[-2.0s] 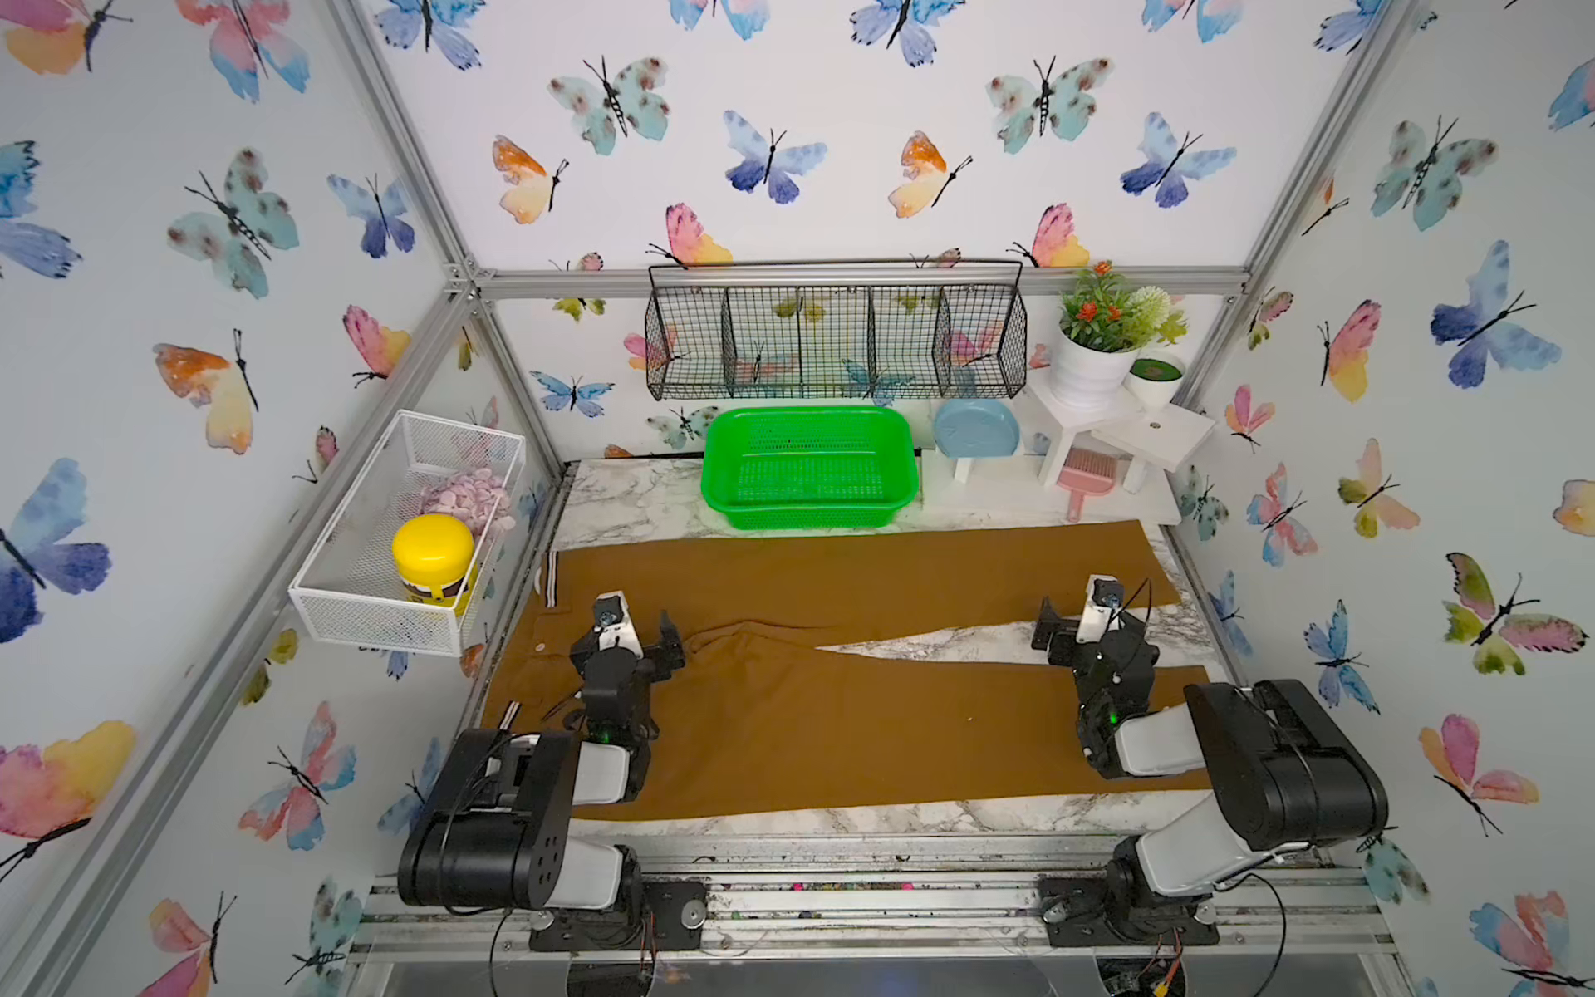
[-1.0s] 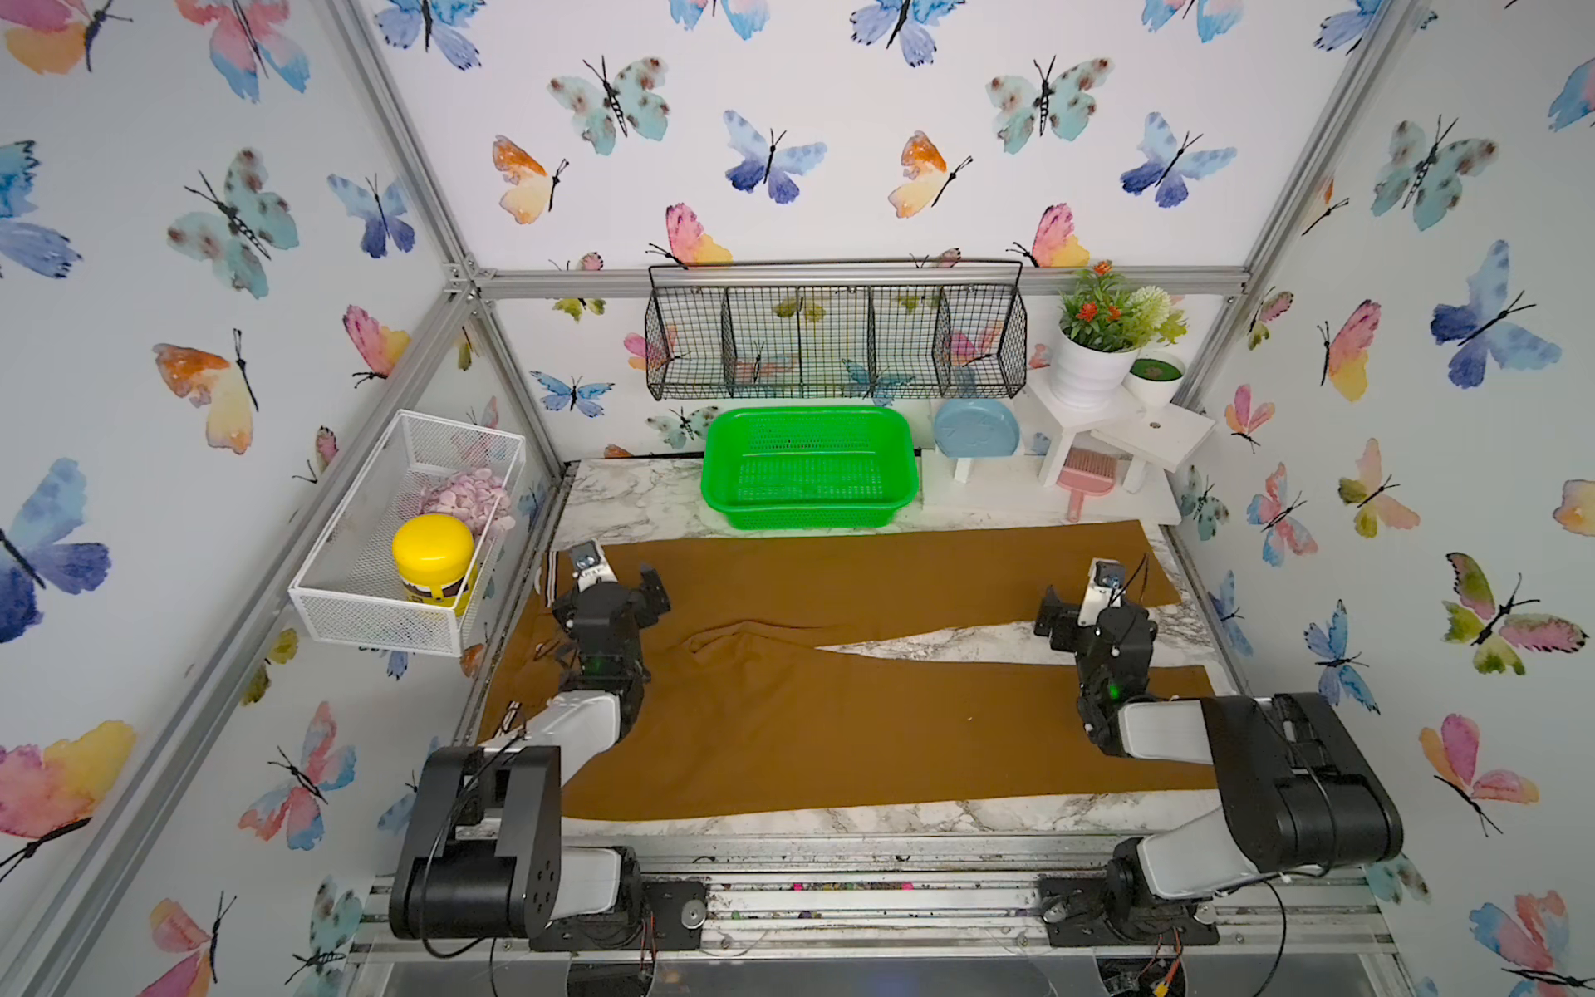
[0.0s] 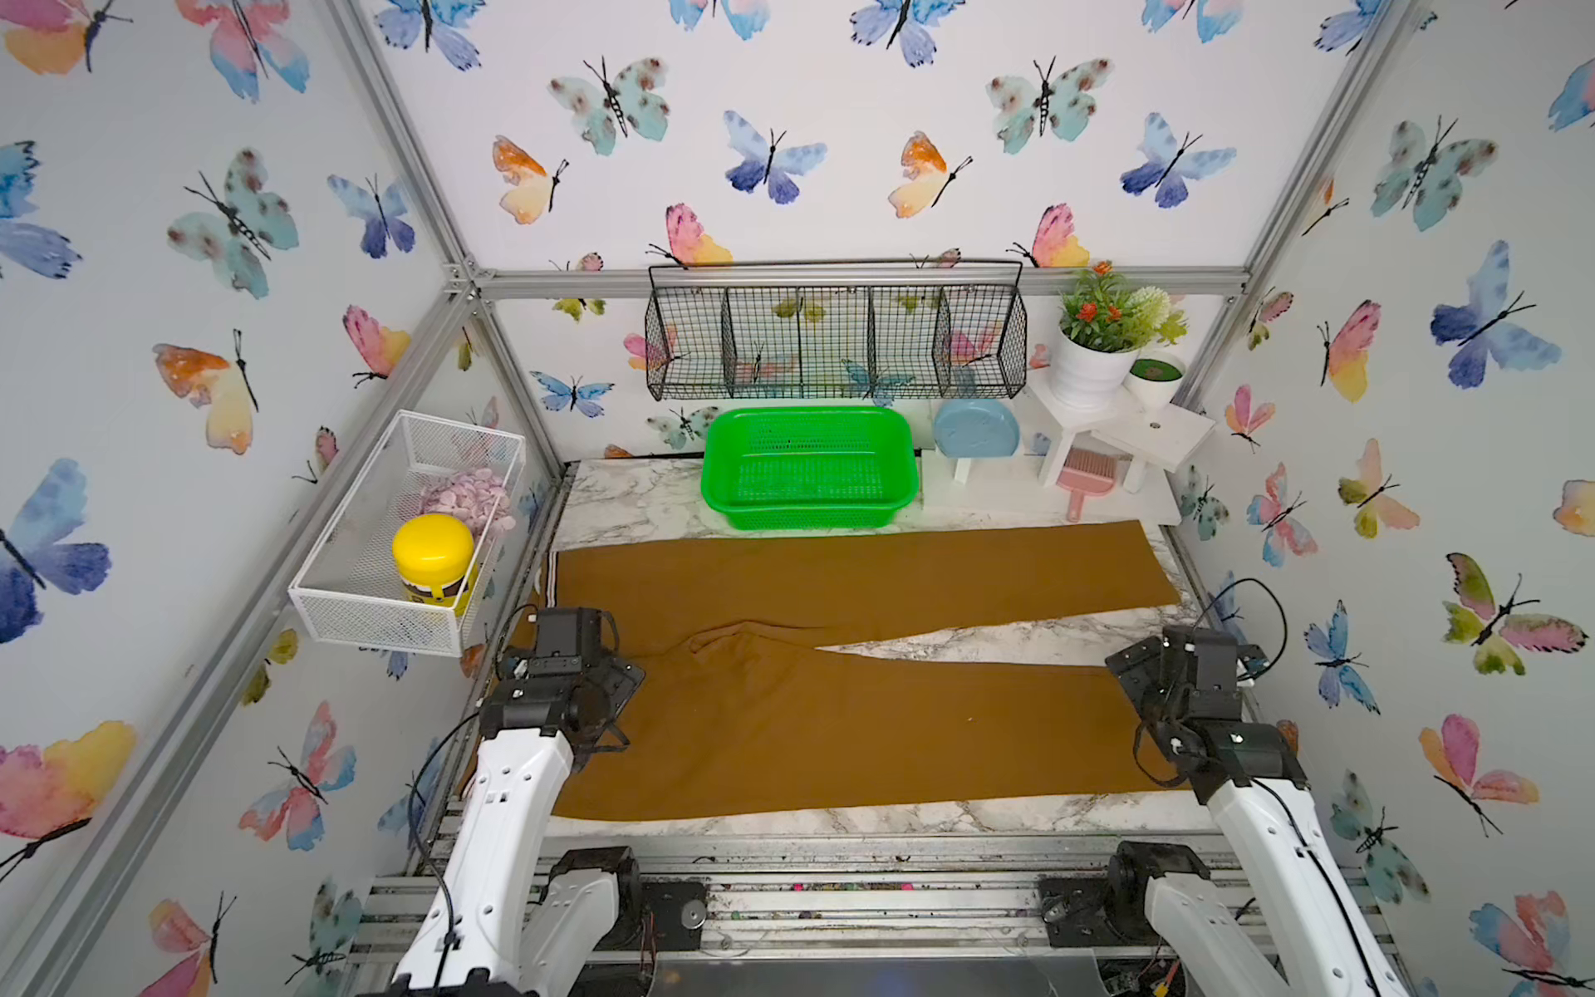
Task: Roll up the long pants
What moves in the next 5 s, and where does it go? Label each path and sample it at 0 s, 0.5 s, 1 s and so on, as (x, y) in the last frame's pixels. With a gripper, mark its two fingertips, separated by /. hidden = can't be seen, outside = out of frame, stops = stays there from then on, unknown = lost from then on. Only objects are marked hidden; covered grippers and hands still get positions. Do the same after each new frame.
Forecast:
robot's left gripper: (580, 737)/(621, 678) (579, 793)/(618, 728) (576, 807)/(614, 739) (568, 809)/(608, 741) (567, 812)/(608, 744) (567, 813)/(608, 745) (567, 813)/(608, 745) (567, 813)/(608, 745) (572, 823)/(612, 756) (593, 821)/(626, 754) (603, 833)/(633, 766)
robot's right gripper: (1131, 657)/(1163, 714) (1089, 728)/(1109, 775) (1079, 749)/(1090, 774) (1081, 738)/(1095, 769) (1054, 788)/(1066, 818) (1048, 780)/(1056, 806) (1047, 779)/(1051, 794) (1048, 782)/(1048, 784) (1065, 765)/(1065, 766) (1070, 725)/(1070, 726) (1074, 674)/(1074, 676)

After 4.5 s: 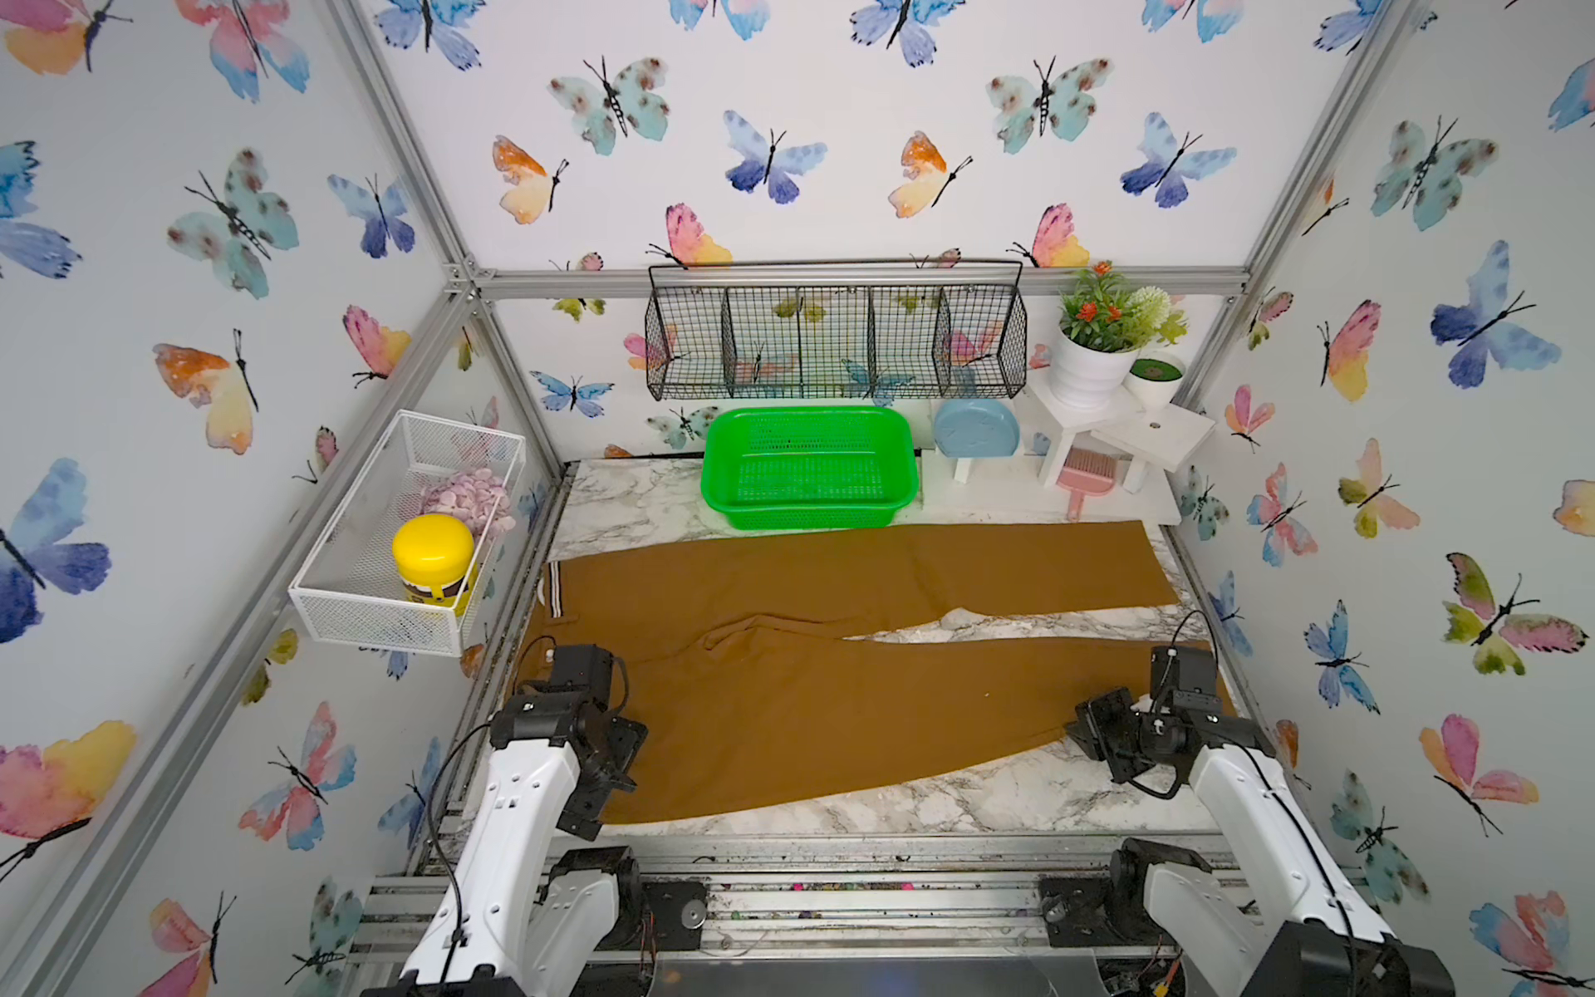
brown long pants: (817, 665) (812, 657) (807, 648) (807, 648) (807, 648) (807, 648) (815, 633) (820, 611) stops
robot's left gripper: (593, 821)/(626, 754) (603, 833)/(633, 766) (625, 849)/(646, 782) (639, 847)/(650, 794) (636, 845)/(646, 800) (642, 819)/(643, 818) (611, 749)/(612, 746) (587, 701)/(588, 698) (591, 644)/(591, 641) (594, 606)/(595, 604) (604, 589)/(605, 587)
robot's right gripper: (1070, 725)/(1070, 726) (1074, 675)/(1074, 676) (1074, 623)/(1075, 624) (1072, 621)/(1072, 622) (1072, 621)/(1072, 622) (1072, 622)/(1072, 623) (1083, 629)/(1083, 630) (1113, 631)/(1114, 632) (1116, 582)/(1116, 582) (1098, 573)/(1099, 573) (1081, 563)/(1081, 563)

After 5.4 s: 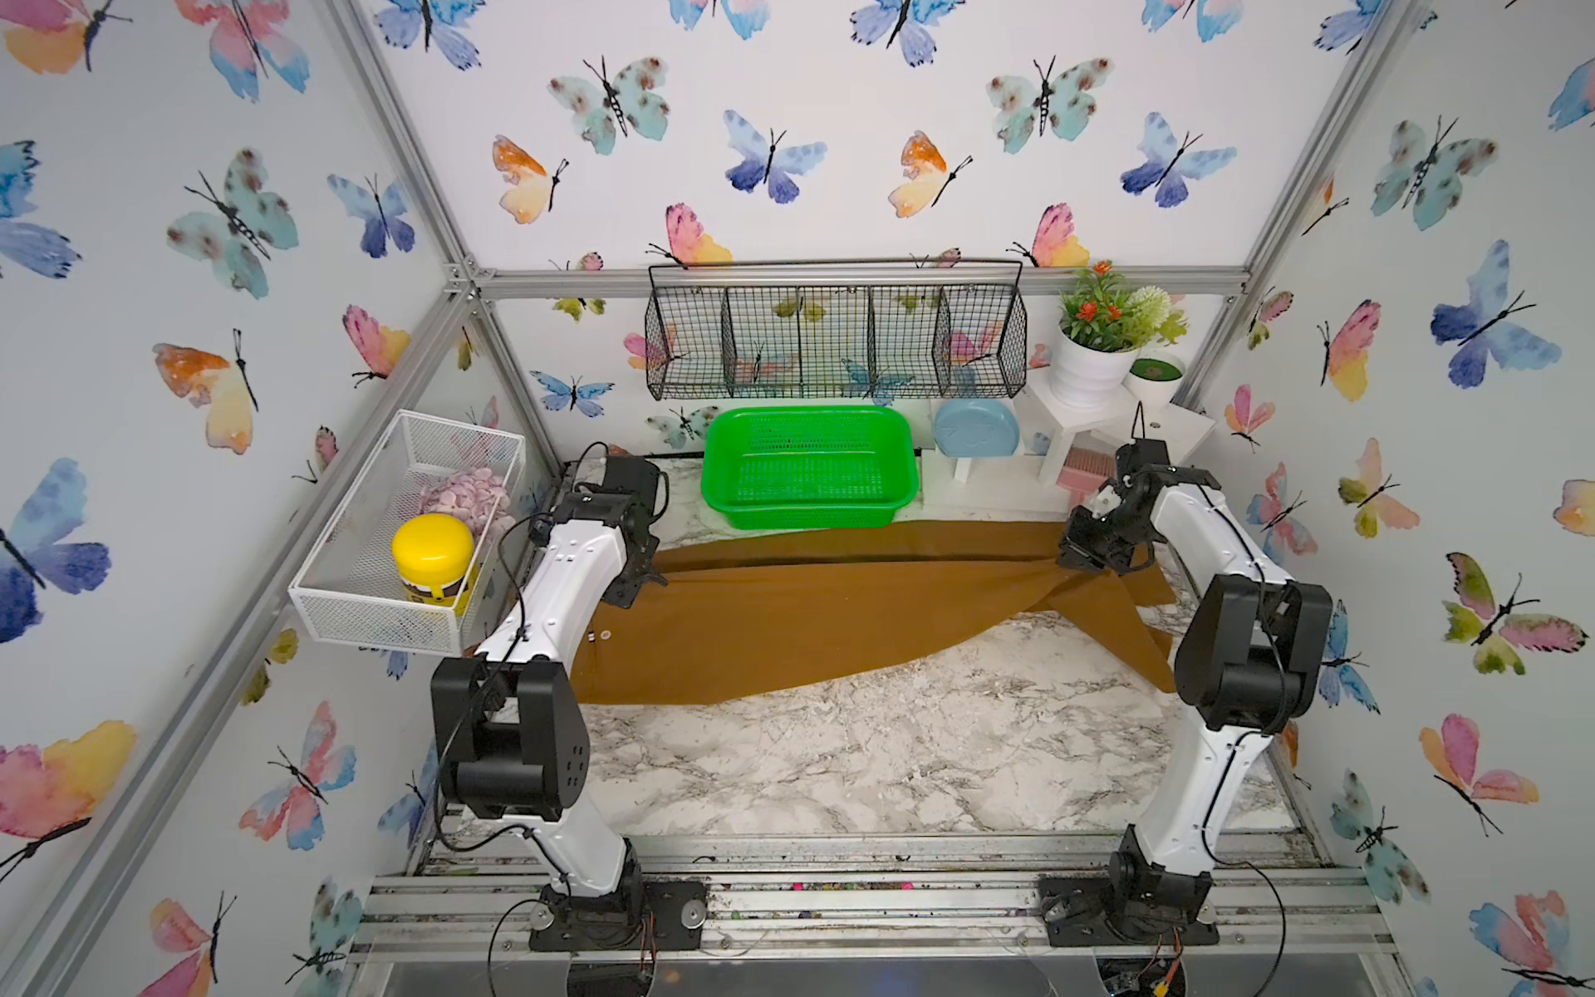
brown long pants: (825, 608) (822, 603) (813, 595) (793, 591) stops
robot's left gripper: (612, 582)/(613, 581) (620, 565)/(621, 563) (617, 555)/(618, 553) (566, 569)/(574, 548) (579, 579)/(606, 530) (655, 570)/(693, 524) (656, 585)/(694, 539) (655, 587)/(693, 540) (651, 585)/(690, 539) stops
robot's right gripper: (1067, 559)/(1068, 560) (1055, 546)/(1055, 546) (1044, 518)/(1045, 519) (1077, 523)/(1099, 530) (1102, 536)/(1132, 550) (1134, 573)/(1159, 594) (1118, 574)/(1141, 592) (1112, 588)/(1120, 595) (1129, 564)/(1129, 564) (1146, 533)/(1146, 534) (1137, 549)/(1141, 552)

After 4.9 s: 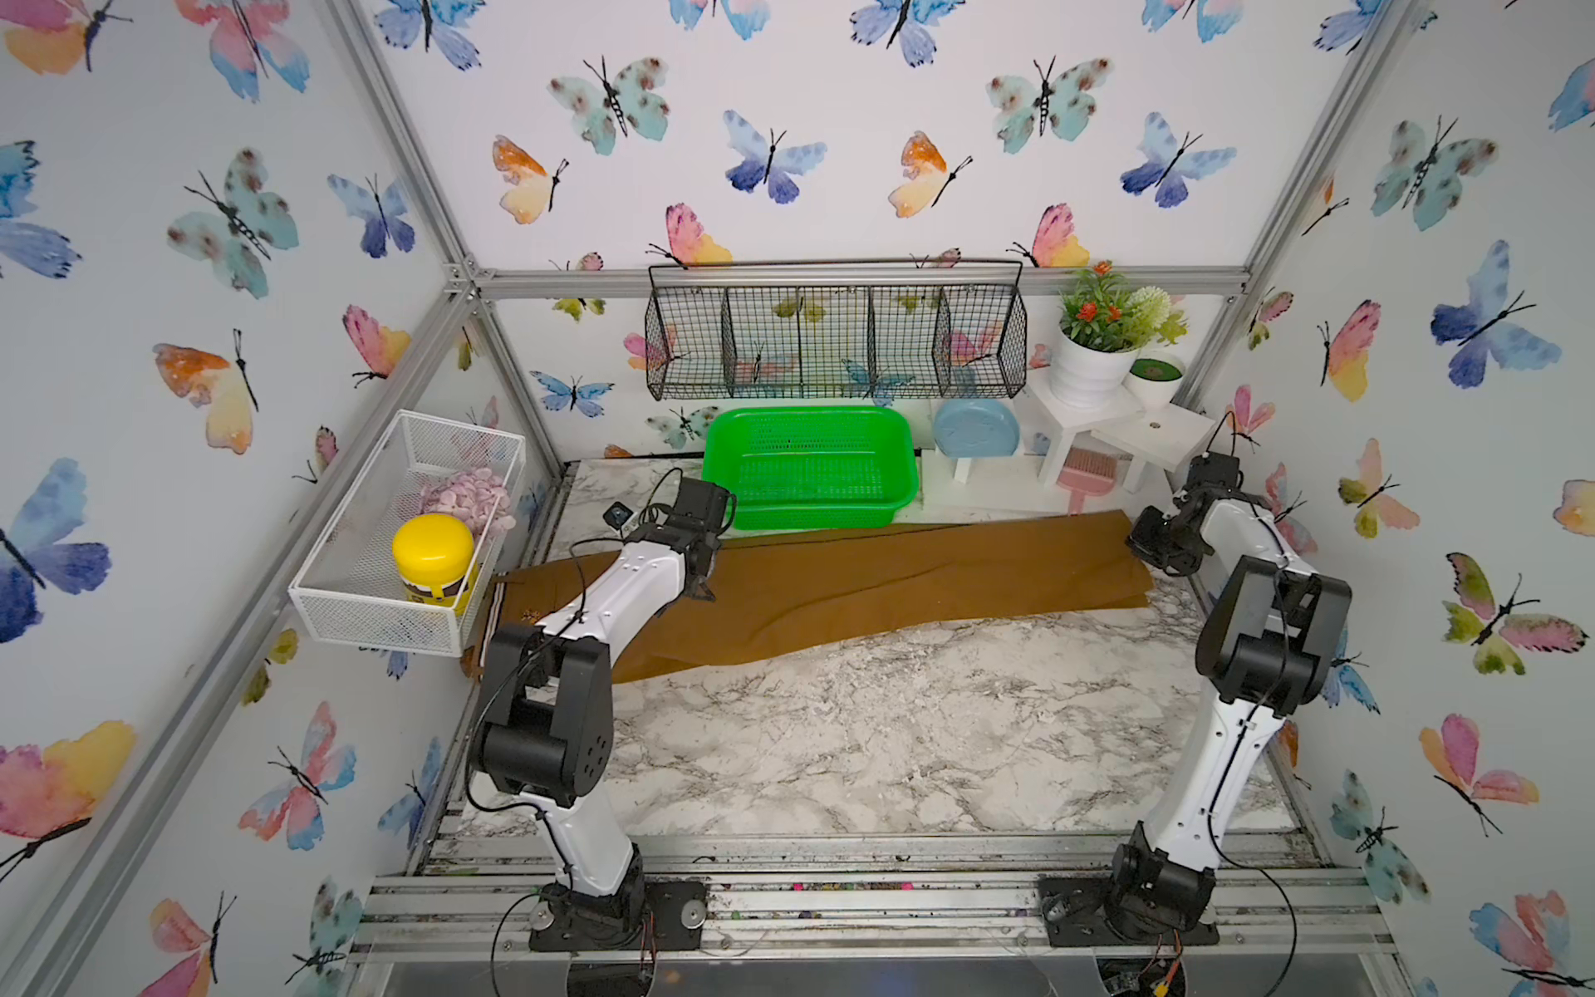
brown long pants: (795, 588) (795, 591) (795, 591) (795, 591) (795, 591) (795, 591) (795, 591) (811, 596) (838, 605) (865, 613) (889, 616)
robot's left gripper: (643, 590)/(683, 544) (642, 590)/(683, 545) (642, 590)/(683, 545) (641, 592)/(682, 546) (640, 592)/(681, 546) (639, 593)/(680, 547) (639, 595)/(680, 549) (638, 599)/(679, 554) (630, 605)/(676, 562) (618, 615)/(652, 580) (649, 614)/(681, 584)
robot's right gripper: (1138, 548)/(1141, 549) (1128, 563)/(1145, 575) (1156, 566)/(1183, 585) (1141, 593)/(1159, 618) (1132, 589)/(1148, 613) (1132, 584)/(1148, 606) (1129, 586)/(1137, 598) (1129, 591)/(1131, 595) (1210, 604)/(1212, 608) (1225, 621)/(1227, 625) (1241, 621)/(1244, 626)

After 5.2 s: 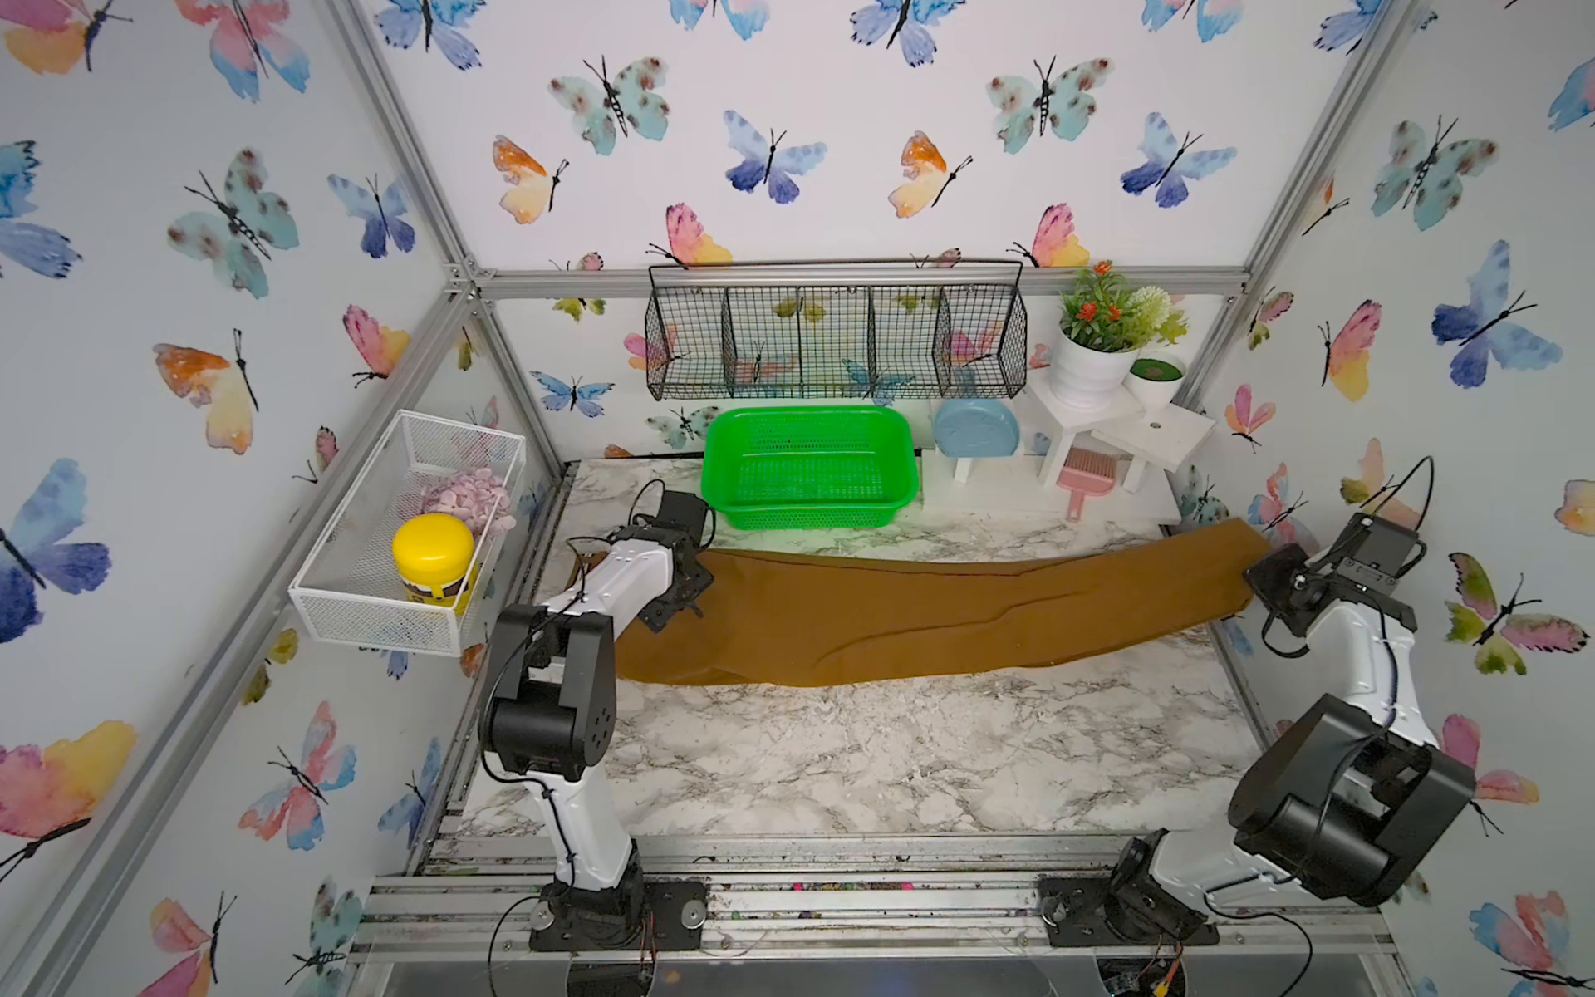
brown long pants: (902, 616) (942, 616) (932, 618) (907, 618) (872, 613) (847, 603) (797, 607) (771, 612) stops
robot's left gripper: (654, 616)/(687, 586) (709, 616)/(744, 590) (727, 615)/(761, 590) (742, 527)/(785, 497) (722, 504)/(770, 470) (660, 497)/(710, 455) (613, 507)/(662, 458) (597, 511)/(647, 460) stops
robot's right gripper: (1272, 578)/(1275, 582) (1329, 545)/(1333, 549) (1309, 540)/(1313, 544) (1247, 506)/(1252, 510) (1133, 457)/(1136, 459) (893, 445)/(897, 446) (743, 475)/(747, 475) (670, 534)/(674, 533) (641, 557)/(645, 556) (627, 593)/(630, 592) (596, 636)/(622, 629)

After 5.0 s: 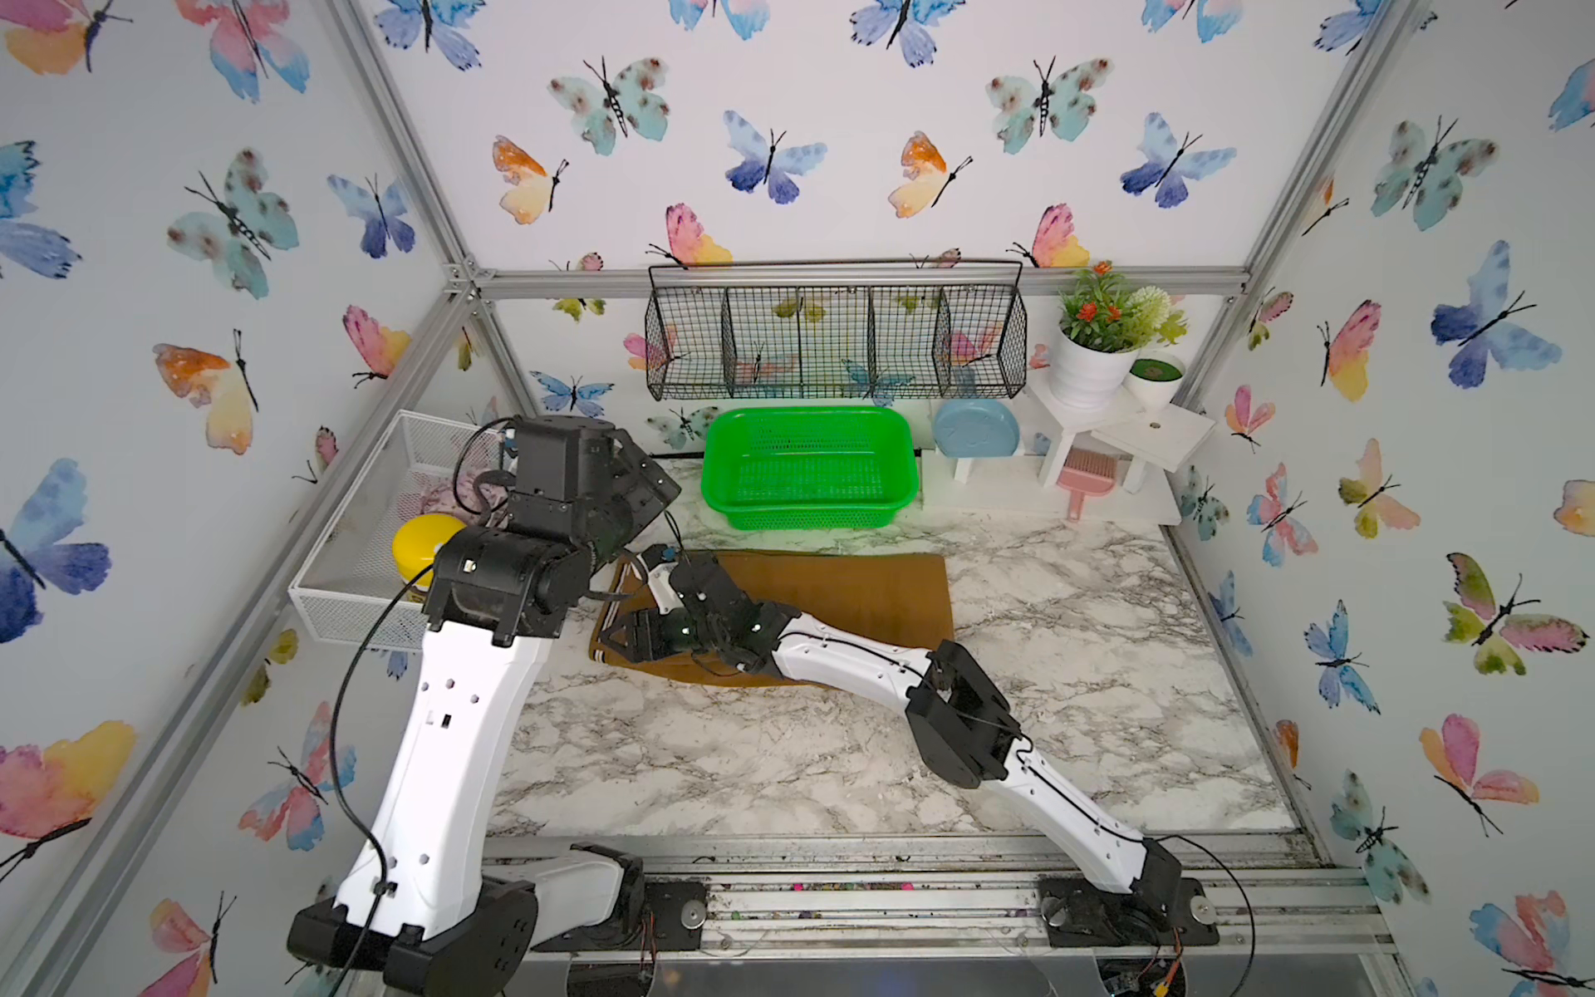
brown long pants: (778, 618) (779, 618) (780, 618) (780, 618) (781, 620) (790, 631) (807, 678) (775, 703) (758, 711) (764, 719) (768, 723)
robot's left gripper: (602, 518)/(653, 469) (616, 531)/(664, 484) (671, 558)/(714, 523) (675, 592)/(714, 559) (661, 608)/(698, 574) (641, 634)/(676, 600) (660, 630)/(690, 600) (700, 601)/(731, 575) (716, 577)/(747, 552) (671, 550)/(705, 519) (649, 586)/(683, 550)
robot's right gripper: (596, 636)/(622, 629) (752, 528)/(775, 531) (925, 544)/(949, 556) (934, 586)/(953, 600) (929, 601)/(940, 609) (944, 628)/(947, 630) (945, 731)/(948, 733) (848, 817)/(851, 816) (783, 840)/(806, 831) (771, 842)/(796, 824) (816, 658)/(844, 652)

